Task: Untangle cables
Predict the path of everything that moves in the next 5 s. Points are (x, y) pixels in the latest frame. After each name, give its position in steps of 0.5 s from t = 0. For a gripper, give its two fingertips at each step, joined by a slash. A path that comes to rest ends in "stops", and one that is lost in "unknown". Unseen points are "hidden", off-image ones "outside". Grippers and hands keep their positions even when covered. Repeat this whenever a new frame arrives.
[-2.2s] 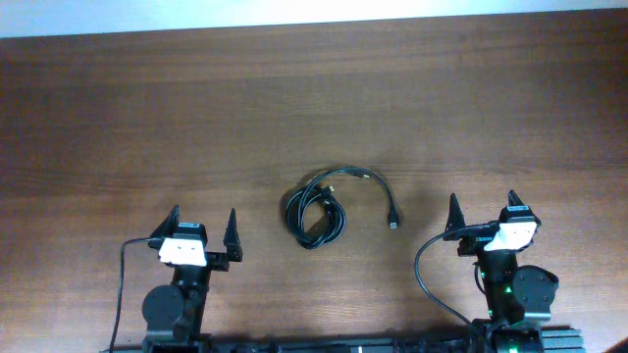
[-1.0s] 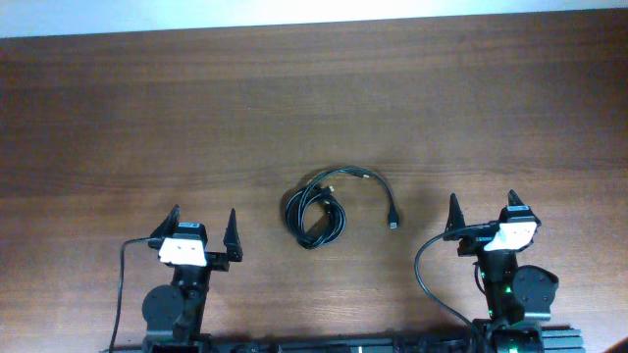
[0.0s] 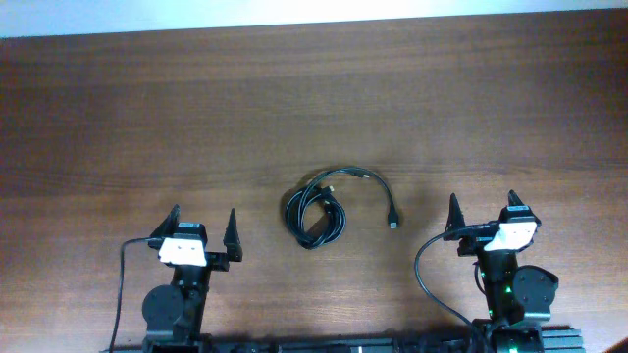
robot's left gripper: (180, 206)/(232, 210) (180, 206)/(232, 210) (180, 206)/(232, 210) (173, 208)/(228, 212) (167, 205)/(225, 211) (199, 180)/(249, 189) (253, 185)/(287, 196) (264, 197)/(296, 200) (273, 204)/(313, 202) (287, 214)/(322, 212) (275, 223)/(302, 221)

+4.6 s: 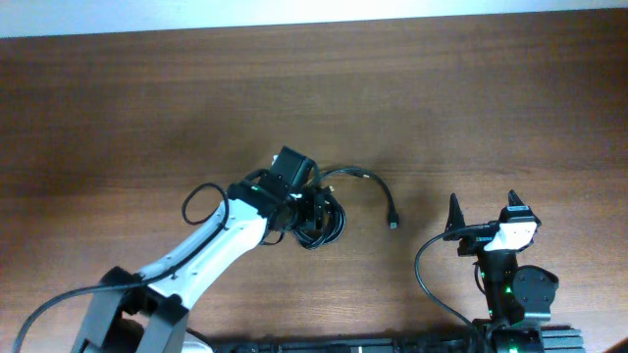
tangled black cable bundle: (325, 206) (320, 209) (316, 211) (318, 198) (317, 204) (317, 204) (317, 203) (316, 198) (315, 192) (318, 196) (331, 192)
robot's left gripper: (288, 216)/(321, 215) (280, 224)/(295, 223) (286, 222)/(288, 222) (299, 222)/(301, 219) (280, 209)/(320, 199) (271, 175)/(308, 195) (279, 181)/(306, 197) (289, 198)/(291, 199) (288, 188)/(289, 188) (291, 188)/(292, 188) (319, 176)/(320, 177)
robot's right gripper: (454, 195)/(507, 192) (454, 195)/(507, 192) (454, 195)/(507, 192) (454, 195)/(507, 192) (454, 195)/(507, 192) (454, 195)/(507, 192) (454, 195)/(507, 192) (454, 195)/(507, 192) (435, 200)/(458, 200) (422, 216)/(451, 219) (407, 198)/(426, 193)

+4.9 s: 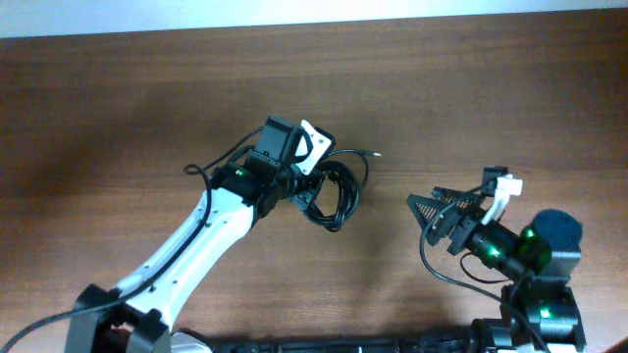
tangled black cable bundle: (331, 191) (333, 196) (335, 200) (335, 190) (333, 182) (327, 181) (325, 181) (326, 182) (327, 182) (319, 186) (316, 188)
robot's left gripper: (316, 176)/(317, 177) (325, 181)/(326, 182) (324, 184)/(325, 185) (330, 157)/(331, 158) (319, 169)/(321, 169) (246, 179)/(282, 167) (268, 200)/(298, 191) (290, 192)/(322, 187) (309, 189)/(318, 188) (307, 191)/(310, 191) (270, 187)/(273, 186)
robot's right gripper: (410, 198)/(431, 191) (356, 199)/(369, 191) (344, 190)/(345, 190) (341, 175)/(342, 175) (336, 179)/(336, 179) (333, 179)/(333, 179) (337, 171)/(337, 171) (337, 171)/(337, 171) (335, 175)/(335, 175) (335, 184)/(337, 185) (325, 207)/(337, 203)

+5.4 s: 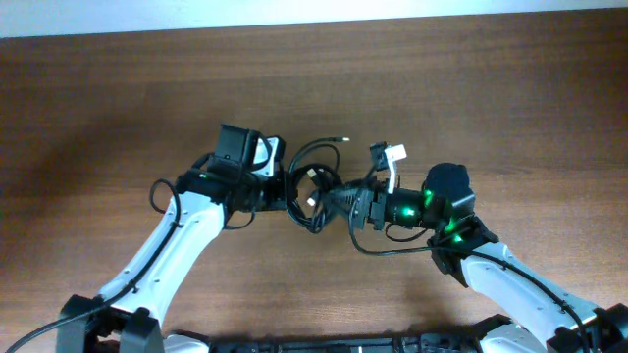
tangled black cable bundle: (314, 189) (316, 185) (319, 181) (321, 177) (322, 176) (323, 175) (324, 194) (326, 207) (331, 198) (339, 188) (344, 181)
robot's left gripper: (292, 193)/(295, 193) (304, 197)/(307, 197) (324, 187)/(326, 187) (299, 172)/(301, 171) (304, 159)/(305, 159) (303, 168)/(304, 168) (299, 190)/(301, 191) (312, 196)/(313, 197) (309, 182)/(323, 192) (292, 196)/(316, 187) (311, 203)/(332, 195)
robot's right gripper: (325, 198)/(333, 190) (332, 189)/(343, 187) (344, 197)/(345, 197) (332, 208)/(333, 208) (336, 208)/(342, 209) (335, 208)/(352, 210) (335, 202)/(360, 200) (339, 205)/(349, 203) (346, 201)/(346, 201) (359, 183)/(359, 183) (359, 183)/(360, 183)

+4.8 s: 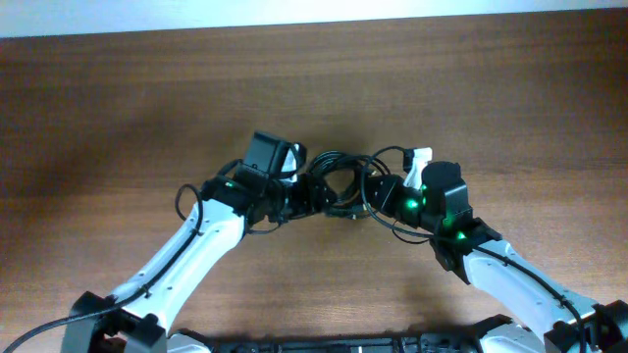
tangled black cable bundle: (343, 182) (344, 178) (332, 184) (334, 202) (339, 223) (338, 213) (336, 203) (333, 198) (325, 210) (318, 223) (315, 225)
robot's left gripper: (310, 205)/(336, 198) (317, 190)/(321, 188) (307, 183)/(309, 182) (306, 205)/(308, 206) (319, 206)/(321, 207) (309, 189)/(310, 190) (274, 188)/(276, 187) (231, 181)/(258, 166) (274, 177)/(306, 184) (257, 207)/(272, 211) (223, 204)/(229, 202)
robot's right gripper: (360, 183)/(360, 183) (358, 185)/(358, 185) (351, 207)/(364, 218) (356, 211)/(365, 208) (356, 211)/(366, 203) (359, 211)/(359, 211) (357, 215)/(358, 215) (362, 219)/(362, 219) (349, 226)/(349, 226) (348, 230)/(348, 230) (349, 233)/(349, 233)

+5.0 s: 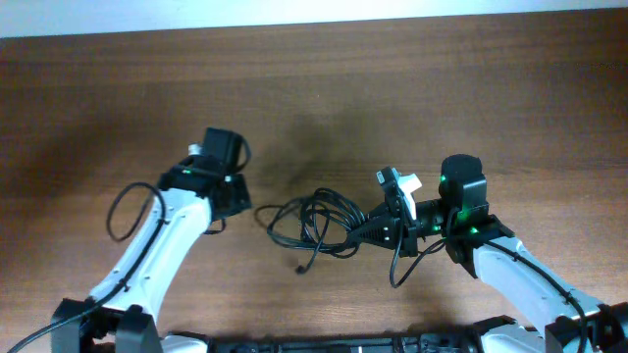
tangled black cable bundle: (315, 225) (315, 218) (316, 216) (314, 227) (313, 232) (315, 237) (324, 248) (325, 247) (324, 244) (320, 231) (308, 244)
robot's left gripper: (223, 204)/(229, 202) (242, 180)/(276, 177) (251, 169)/(283, 180) (287, 180)/(312, 206) (294, 193)/(316, 220) (305, 194)/(320, 218) (329, 217)/(333, 227) (266, 172)/(266, 172) (270, 189)/(294, 201) (294, 190)/(313, 215) (303, 191)/(316, 219)
robot's right gripper: (349, 233)/(349, 233) (347, 224)/(347, 224) (348, 228)/(348, 228) (345, 234)/(345, 234) (347, 234)/(347, 234) (347, 234)/(347, 234) (347, 235)/(347, 235) (347, 235)/(347, 234) (346, 232)/(346, 232) (342, 212)/(342, 211) (325, 228)/(325, 227)

